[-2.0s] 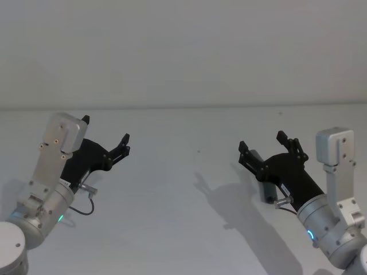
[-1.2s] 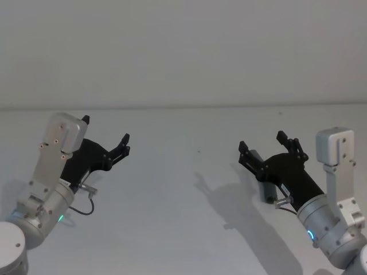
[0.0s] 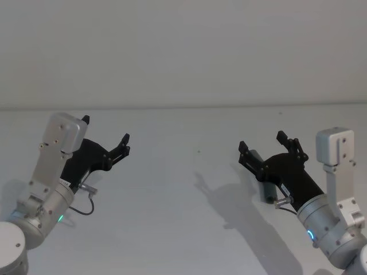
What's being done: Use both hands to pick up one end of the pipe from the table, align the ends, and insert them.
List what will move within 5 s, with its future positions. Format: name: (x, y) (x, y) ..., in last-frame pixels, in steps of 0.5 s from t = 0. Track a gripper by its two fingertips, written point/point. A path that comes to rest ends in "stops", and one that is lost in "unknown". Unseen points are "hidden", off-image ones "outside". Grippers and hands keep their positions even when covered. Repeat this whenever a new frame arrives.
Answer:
robot's left gripper: (89, 117)/(126, 136) (89, 117)/(126, 136) (89, 117)/(126, 136) (89, 117)/(126, 136) (89, 117)/(126, 136) (85, 115)/(123, 134) (61, 114)/(100, 132) (32, 130)/(73, 143) (17, 149)/(57, 160) (18, 157)/(56, 169) (25, 160)/(61, 173)

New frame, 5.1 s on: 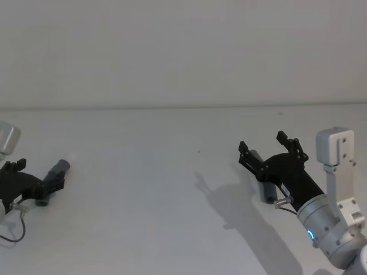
robot's left gripper: (26, 161)/(62, 173) (24, 163)/(61, 175) (31, 166)/(66, 179) (35, 171)/(69, 182) (34, 171)/(69, 182) (35, 171)/(68, 182) (36, 171)/(66, 181) (38, 172)/(65, 181) (39, 172)/(63, 180) (41, 173)/(61, 180) (43, 174)/(59, 179)

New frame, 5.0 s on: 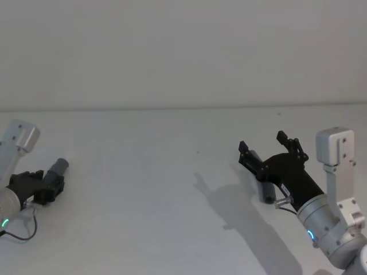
robot's right gripper: (241, 144)/(278, 133) (241, 144)/(278, 133) (242, 157)/(277, 148) (246, 157)/(280, 152) (247, 162)/(281, 157) (246, 171)/(279, 164) (245, 175)/(277, 167) (246, 175)/(278, 167) (246, 174)/(278, 166) (249, 173)/(275, 166) (257, 171)/(267, 168)

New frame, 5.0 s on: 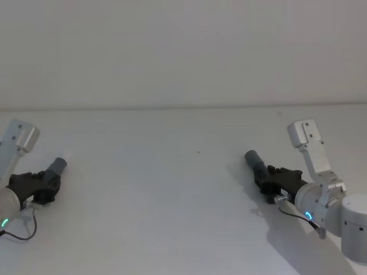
gray pipe with white connector: (51, 177) (51, 177) (51, 177) (53, 170) (63, 157) (75, 147) (84, 142) (89, 143) (92, 147) (94, 150) (97, 149)
gray corrugated pipe: (263, 176) (264, 175) (264, 175) (264, 174) (264, 166) (263, 137) (257, 120) (248, 122) (239, 130) (230, 137) (223, 139)
robot's left gripper: (45, 175)/(56, 178) (45, 175)/(56, 178) (46, 175)/(56, 178) (48, 168)/(59, 172) (61, 154)/(71, 160) (75, 142)/(84, 150) (84, 134)/(92, 144) (96, 138)/(102, 149) (94, 142)/(99, 155) (96, 142)/(100, 154) (100, 141)/(104, 154)
robot's right gripper: (257, 171)/(267, 168) (259, 170)/(266, 168) (259, 170)/(266, 168) (259, 170)/(266, 168) (259, 161)/(266, 158) (257, 131)/(264, 128) (251, 116)/(257, 110) (242, 122)/(247, 115) (231, 131)/(235, 124) (228, 139)/(231, 132) (220, 140)/(223, 132)

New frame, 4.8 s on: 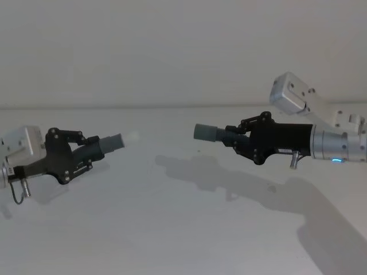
gray pipe with white connector: (96, 149) (99, 150) (103, 152) (105, 155) (108, 156) stops
gray corrugated pipe: (227, 137) (216, 141) (207, 145) (203, 147) (200, 149) (195, 151) (191, 153) (187, 154) stops
robot's left gripper: (99, 140)/(102, 153) (103, 142)/(106, 155) (107, 143)/(110, 157) (110, 147)/(112, 160) (113, 148)/(115, 161) stops
robot's right gripper: (223, 140)/(226, 131) (213, 144)/(215, 135) (204, 148)/(206, 139) (201, 150)/(202, 141) (198, 152)/(199, 144) (193, 154)/(194, 145) (189, 153)/(190, 145) (186, 157)/(187, 149) (183, 158)/(183, 150) stops

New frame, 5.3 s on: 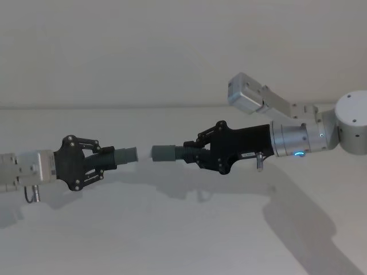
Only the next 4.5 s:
gray corrugated pipe: (185, 154) (185, 153) (185, 152) (186, 152) (187, 151) (186, 150) (185, 152) (182, 153) (179, 153) (176, 154)
robot's right gripper: (183, 157)/(184, 148) (184, 156)/(185, 147) (184, 155)/(184, 147) (185, 156)/(185, 147) (186, 154)/(187, 146) (184, 154)/(184, 145) (183, 156)/(184, 148) (180, 153)/(180, 144) (178, 155)/(178, 146) (175, 157)/(175, 148)

